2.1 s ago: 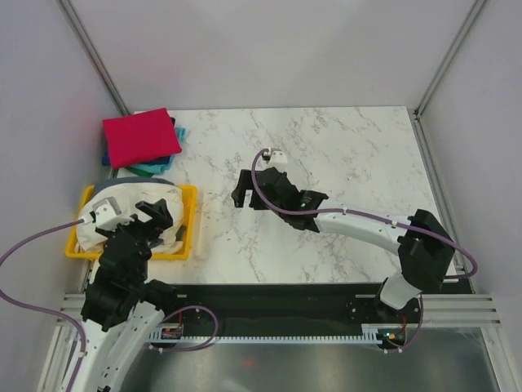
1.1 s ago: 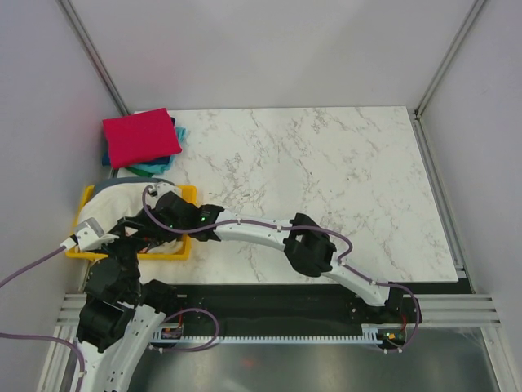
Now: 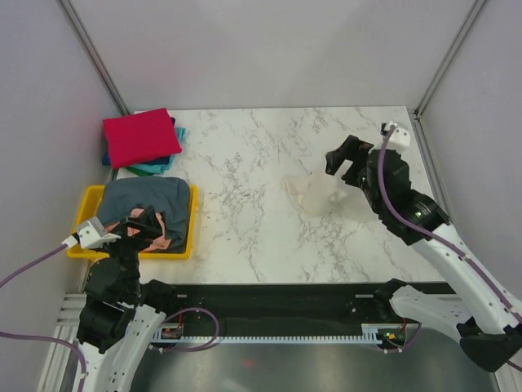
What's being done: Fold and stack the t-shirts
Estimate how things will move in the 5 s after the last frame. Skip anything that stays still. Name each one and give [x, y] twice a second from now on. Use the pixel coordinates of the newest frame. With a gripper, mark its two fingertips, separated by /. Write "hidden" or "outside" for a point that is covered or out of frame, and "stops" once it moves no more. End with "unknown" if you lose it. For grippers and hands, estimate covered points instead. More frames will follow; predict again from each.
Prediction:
cream t-shirt: [336, 201] [347, 208] [350, 208] [351, 207] [353, 207] [342, 204] [341, 207] [341, 207] [342, 201] [347, 204] [357, 221]
robot's left gripper: [126, 219]/[150, 205] [183, 204]/[209, 199] [252, 186]/[272, 183] [274, 184]/[287, 183] [285, 188]/[285, 188] [251, 168]/[251, 168] [247, 184]/[247, 184] [247, 185]/[247, 185] [246, 183]/[246, 183] [223, 142]/[223, 142] [157, 155]/[157, 155]
robot's right gripper: [326, 154]/[354, 163] [338, 174]/[366, 183] [361, 180]/[386, 193] [367, 184]/[391, 199] [390, 182]/[410, 202] [394, 176]/[408, 191] [384, 181]/[392, 189] [384, 190]/[385, 190] [394, 171]/[394, 171] [430, 126]/[430, 126] outside

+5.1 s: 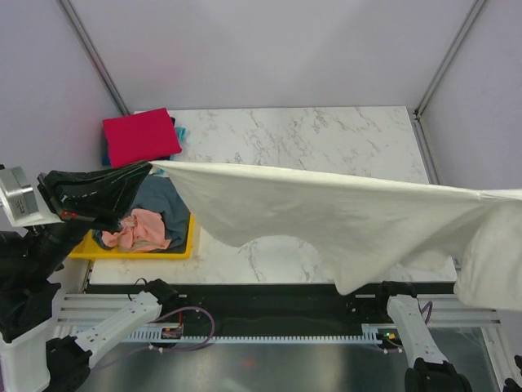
cream t-shirt: [359, 225] [324, 207] [316, 177] [322, 170] [322, 170] [316, 172] [310, 177] [307, 181] [310, 185] stops
robot's left gripper: [150, 158]/[150, 158] [209, 94]/[209, 94] [202, 132]/[225, 133] [231, 184]/[251, 184] [232, 193]/[239, 192] [222, 207]/[222, 207] [223, 225]/[223, 225] [219, 231]/[219, 231] [213, 237]/[213, 237] [222, 229]/[222, 229] [223, 225]/[223, 225]
robot's right gripper: outside [433, 62]/[433, 62] [379, 113]/[403, 121] [362, 137]/[381, 146] [355, 144]/[374, 152] [358, 132]/[376, 140] [360, 134]/[367, 137] [366, 121]/[373, 124] [372, 107]/[389, 118] [386, 118]/[408, 137] [337, 234]/[361, 249]

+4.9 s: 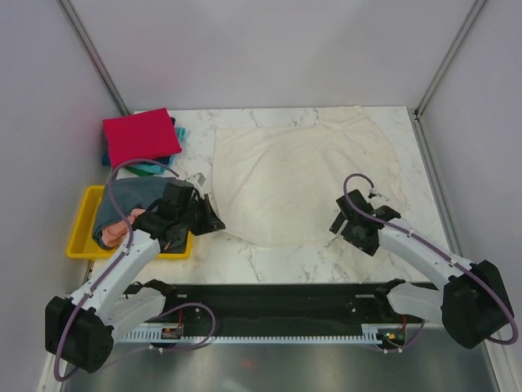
cream t-shirt: [311, 188] [307, 175] [299, 162] [299, 162] [299, 162] [299, 162] [302, 173] [307, 194] [303, 196] [302, 191] [302, 189]
robot's left gripper: [223, 226]/[223, 226] [221, 223]/[221, 223] [222, 224]/[222, 224] [222, 223]/[222, 223] [222, 224]/[222, 224] [222, 224]/[222, 224] [221, 226]/[221, 226] [210, 244]/[210, 244] [207, 238]/[207, 238] [205, 216]/[205, 216] [193, 200]/[212, 194]
robot's right gripper: [337, 232]/[361, 248] [314, 188]/[337, 196] [323, 181]/[348, 187] [318, 224]/[335, 229] [320, 212]/[332, 216] [328, 213]/[328, 213] [369, 213]/[369, 213] [413, 229]/[413, 229] [386, 197]/[386, 197] [364, 174]/[364, 174] [373, 159]/[397, 168]

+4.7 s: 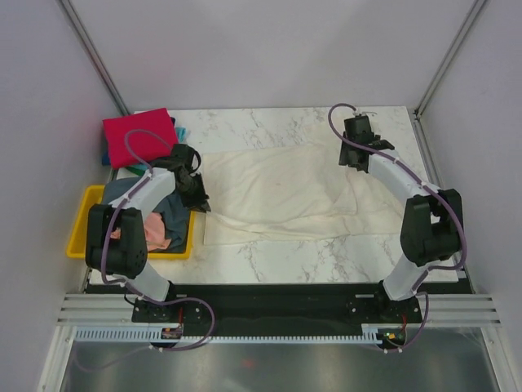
cream t-shirt: [302, 189] [302, 189] [302, 189] [302, 190] [302, 190] [303, 190] [310, 198] [311, 203] stops
robot's left gripper: [206, 210]/[209, 209] [194, 212]/[211, 205] [208, 239]/[223, 230] [212, 245]/[228, 240] [204, 255]/[222, 249] [216, 238]/[216, 238] [210, 254]/[210, 254] [208, 246]/[223, 239] [196, 219]/[214, 217] stops
robot's right gripper: [349, 160]/[367, 163] [395, 194]/[411, 210] [388, 209]/[396, 223] [396, 218]/[396, 218] [398, 219]/[398, 219] [401, 220]/[401, 220] [411, 233]/[411, 233] [415, 213]/[422, 235] [358, 126]/[376, 138] [336, 111]/[355, 116] [337, 123]/[348, 125]

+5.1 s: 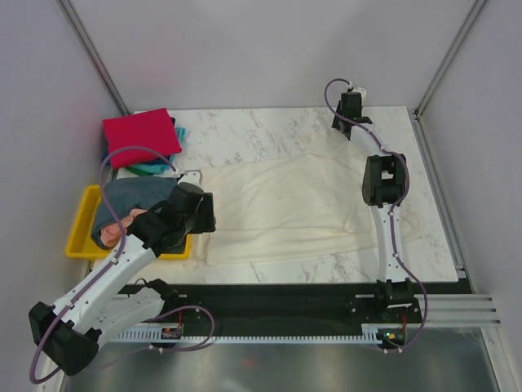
cream t-shirt: [312, 204] [312, 204] [317, 198] [324, 189] [325, 189] [325, 188] [325, 187] [326, 189] [323, 199] [320, 205] [320, 206]
robot's left gripper: [196, 220]/[214, 220] [196, 220]/[214, 220] [209, 204]/[228, 203] [230, 141]/[244, 137] [237, 137]/[247, 134] [247, 140]/[247, 140] [240, 132]/[240, 132] [225, 142]/[225, 142] [222, 154]/[222, 154] [218, 168]/[218, 168] [203, 181]/[219, 174]
robot's right gripper: [338, 124]/[347, 126] [344, 128]/[344, 128] [391, 123]/[391, 123] [378, 129]/[378, 129] [371, 135]/[371, 135] [371, 134]/[371, 134] [375, 111]/[375, 111] [380, 121]/[380, 121] [395, 163]/[395, 163] [403, 193]/[403, 193] [405, 207]/[418, 227]

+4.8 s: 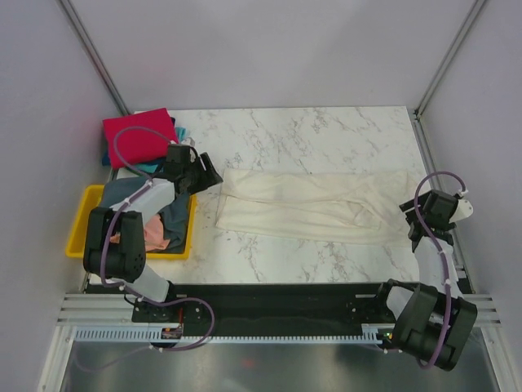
cream t-shirt: [320, 206] [320, 206] [315, 190] [292, 193] [285, 193] [285, 191] [285, 191] [285, 191] [285, 191] [285, 195] [285, 199]
robot's left gripper: [206, 186]/[221, 180] [238, 168]/[253, 166] [245, 197]/[258, 195] [274, 257]/[289, 256] [268, 250]/[283, 248] [243, 244]/[259, 244] [231, 265]/[247, 264] [240, 269]/[254, 267] [249, 268]/[256, 267] [257, 269]/[257, 269] [256, 270]/[256, 270]
robot's right gripper: [406, 205]/[418, 224] [392, 201]/[405, 220] [373, 173]/[387, 188] [295, 126]/[311, 134] [278, 119]/[294, 127] [290, 94]/[307, 102] [312, 213]/[334, 220] [312, 258]/[332, 263] [315, 265]/[316, 266] [326, 257]/[326, 257] [329, 261]/[329, 261]

